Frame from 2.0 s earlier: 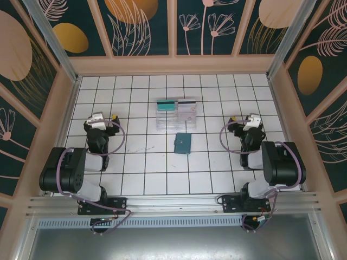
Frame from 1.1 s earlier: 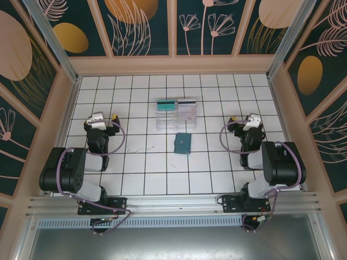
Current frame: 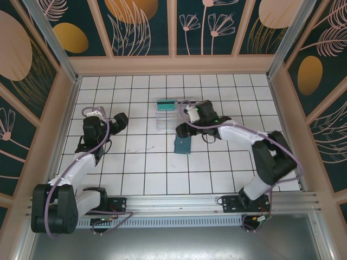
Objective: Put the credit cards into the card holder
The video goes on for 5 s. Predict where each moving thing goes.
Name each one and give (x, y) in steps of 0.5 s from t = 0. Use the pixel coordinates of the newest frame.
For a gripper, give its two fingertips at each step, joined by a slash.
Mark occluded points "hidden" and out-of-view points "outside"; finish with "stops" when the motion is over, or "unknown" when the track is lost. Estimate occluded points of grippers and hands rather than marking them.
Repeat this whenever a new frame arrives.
blue folding card holder: (183, 143) (183, 143) (183, 145) (182, 144) (182, 140) (184, 132) (190, 143) (184, 146) (182, 145) (183, 145) (180, 146)
robot's left gripper: (110, 123)/(124, 115) (117, 126)/(130, 120) (117, 126)/(131, 120) (118, 127)/(131, 120) (117, 127)/(130, 121) (126, 129)/(138, 125) (134, 131)/(144, 128) (141, 131)/(149, 131) (154, 131)/(161, 133) (173, 134)/(179, 138) (174, 135)/(174, 136)
robot's right gripper: (178, 131)/(189, 127) (174, 143)/(182, 137) (175, 145)/(182, 139) (179, 146)/(186, 140) (179, 141)/(180, 140) (194, 121)/(195, 121) (189, 134)/(190, 135) (185, 138)/(186, 139) (181, 131)/(183, 131) (184, 131)/(185, 132) (182, 128)/(188, 131)

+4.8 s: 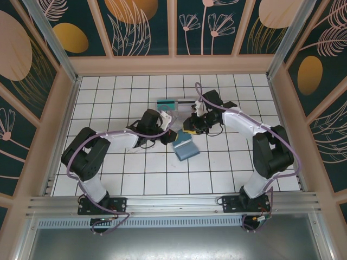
blue folding card holder: (184, 145) (174, 146) (165, 147) stops
robot's left gripper: (177, 135)/(177, 136) (162, 140)/(163, 140) (154, 144)/(154, 144) stops
robot's right gripper: (183, 130)/(186, 132) (182, 133)/(188, 135) (174, 149)/(180, 151) (168, 148)/(174, 151) (164, 144)/(170, 147) (158, 138)/(163, 141) (165, 144)/(171, 146) (169, 148)/(176, 150) (170, 149)/(177, 151) (166, 144)/(172, 146) (161, 144)/(167, 146)

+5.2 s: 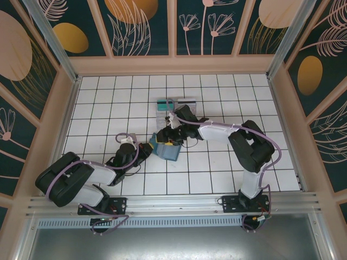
robot's left gripper: (152, 146)/(152, 146) (149, 151)/(155, 147) (141, 153)/(149, 146) (132, 157)/(140, 152) (141, 145)/(150, 142) (142, 144)/(151, 141) (140, 133)/(150, 130) (143, 123)/(153, 121) (148, 120)/(158, 119) (151, 116)/(161, 115) (151, 118)/(161, 117)
robot's right gripper: (157, 142)/(163, 143) (155, 143)/(161, 145) (152, 143)/(158, 145) (148, 143)/(154, 145) (151, 137)/(158, 139) (157, 132)/(164, 133) (180, 98)/(190, 97) (193, 105)/(207, 102) (191, 101)/(205, 97) (189, 101)/(202, 96) (187, 102)/(199, 97)

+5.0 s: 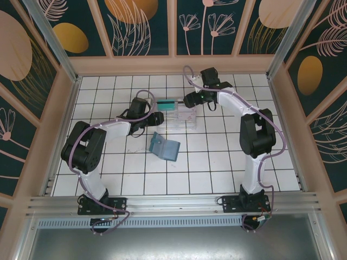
clear acrylic card stand: (176, 115) (176, 115) (177, 114) (177, 113) (177, 113) (177, 113) (177, 113) (178, 111) (176, 109) (174, 105) (174, 104)
teal credit card: (166, 105) (166, 105) (166, 105) (166, 103) (166, 103) (166, 103) (166, 103) (166, 102) (166, 99) (165, 93) (166, 91)
white credit card with black stripe: (187, 105) (187, 105) (187, 103) (187, 101) (187, 101) (187, 102) (187, 102) (187, 99) (185, 97) stops
pink floral credit card: (187, 115) (187, 115) (188, 114) (188, 112) (188, 112) (188, 112) (188, 112) (188, 110) (186, 108) (183, 106) (182, 105)
robot's right gripper: (187, 102)/(199, 97) (186, 103)/(198, 98) (187, 101)/(198, 95) (190, 98)/(197, 95) (190, 97)/(196, 95) (188, 99)/(197, 95) (187, 101)/(196, 97) (188, 98)/(196, 95) (191, 95)/(194, 94) stops

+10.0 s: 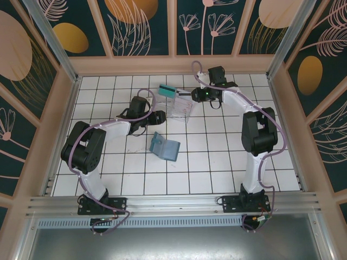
white credit card with black stripe: (187, 97) (188, 95) (189, 96) (190, 95) (191, 93) (192, 94) (193, 95) (191, 93) (192, 90) (189, 91) (187, 95)
robot's left gripper: (155, 117)/(164, 116) (155, 117)/(164, 116) (155, 117)/(164, 116) (156, 116)/(165, 115) (164, 100)/(170, 99) (176, 94)/(179, 92) (184, 94)/(185, 92) (183, 92)/(184, 90) (183, 94)/(183, 91) (183, 90)/(184, 89) (183, 92)/(183, 92)
robot's right gripper: (193, 96)/(195, 95) (194, 94)/(196, 94) (192, 94)/(194, 94) (193, 91)/(194, 91) (197, 90)/(197, 90) (200, 92)/(200, 92) (200, 95)/(200, 95) (198, 93)/(198, 93) (200, 91)/(200, 91) (197, 92)/(197, 92) (194, 91)/(198, 91)

